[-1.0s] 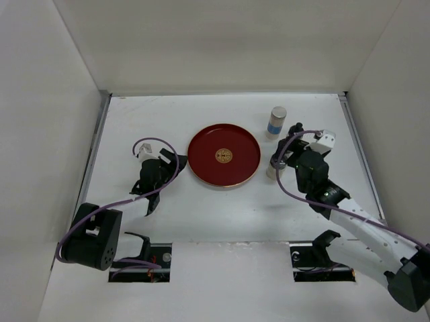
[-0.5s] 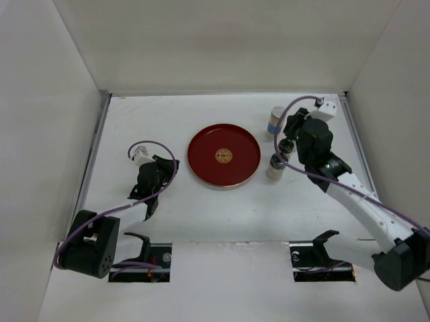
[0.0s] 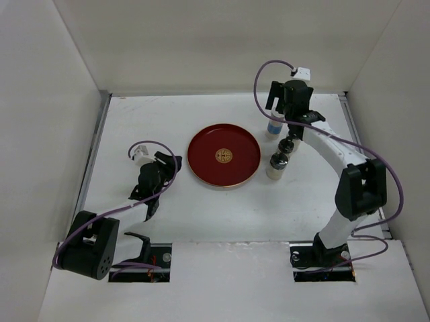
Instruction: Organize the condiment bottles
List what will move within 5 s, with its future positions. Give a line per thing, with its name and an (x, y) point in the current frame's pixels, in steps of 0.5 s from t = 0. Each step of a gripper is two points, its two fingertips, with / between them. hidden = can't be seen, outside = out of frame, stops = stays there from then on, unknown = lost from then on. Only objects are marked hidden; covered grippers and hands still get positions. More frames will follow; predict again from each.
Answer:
tall blue-label bottle with silver cap: (275, 123) (274, 121) (268, 114) (230, 121) (223, 127) stops
shaker jar with wide dark lid: (276, 166) (276, 166) (276, 166) (276, 166) (276, 166) (276, 166) (276, 166) hidden hidden (206, 146) (206, 146)
robot's right gripper: (272, 99)/(294, 103) (269, 112)/(288, 114) (267, 105)/(283, 106) (219, 112)/(234, 110) (213, 116)/(235, 113) (272, 130)/(297, 135) (269, 158)/(291, 161) (262, 150)/(280, 151) (205, 138)/(222, 135) (196, 141)/(217, 136) (275, 124)/(298, 131)

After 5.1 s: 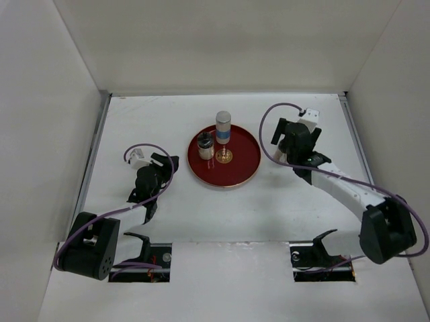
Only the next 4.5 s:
brown spice bottle with black cap: (284, 150) (282, 148) (264, 143) (245, 139) (245, 139) (245, 139) (245, 139) (245, 139) hidden (245, 139)
white bottle with black cap: hidden hidden hidden (295, 135) (295, 135) (294, 134) (268, 144) (237, 159) (232, 160) (232, 160)
robot's right gripper: (279, 133)/(302, 139) (277, 144)/(293, 147) (247, 122)/(264, 124) (235, 132)/(256, 132) (287, 120)/(308, 129) (289, 130)/(307, 136) (275, 133)/(291, 136) (228, 155)/(243, 153) (225, 141)/(248, 137) (261, 126)/(284, 129)

